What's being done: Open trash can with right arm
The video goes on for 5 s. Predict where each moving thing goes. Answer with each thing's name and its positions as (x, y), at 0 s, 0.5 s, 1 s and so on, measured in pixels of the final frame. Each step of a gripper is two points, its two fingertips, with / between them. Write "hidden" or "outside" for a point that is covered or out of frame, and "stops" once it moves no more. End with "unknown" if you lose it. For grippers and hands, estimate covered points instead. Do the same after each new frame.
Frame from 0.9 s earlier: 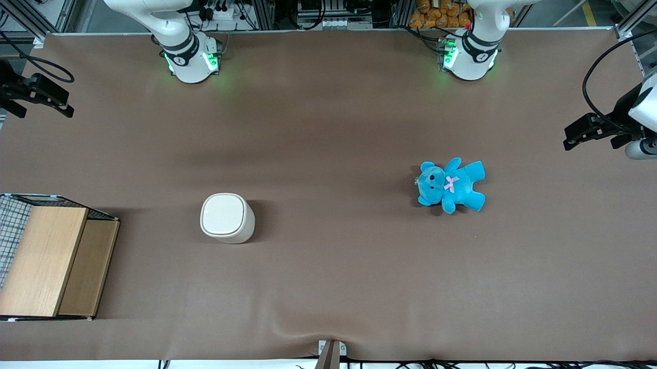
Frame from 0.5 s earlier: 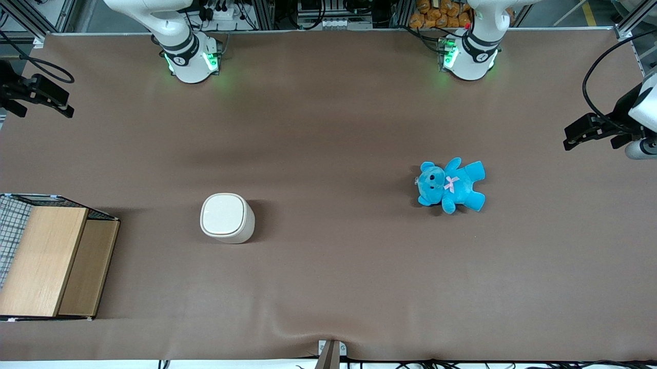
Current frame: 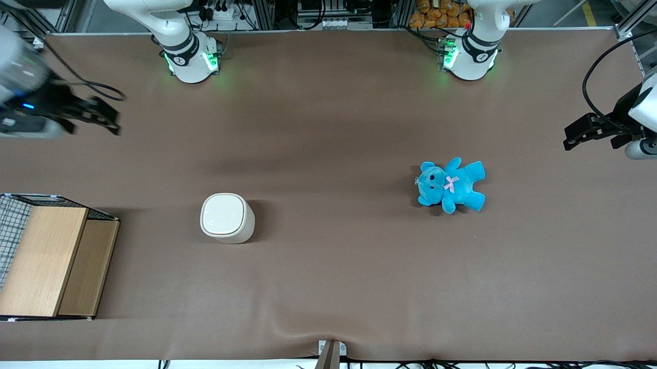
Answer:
gripper: (77, 132)/(117, 132) (163, 173)/(179, 173) (201, 196)/(202, 196) (205, 207)/(206, 207) (205, 212)/(205, 212) (208, 214)/(208, 214) (205, 214)/(206, 214) (179, 200)/(190, 201) (93, 180)/(130, 177) (44, 143)/(83, 140) (41, 129)/(81, 125)

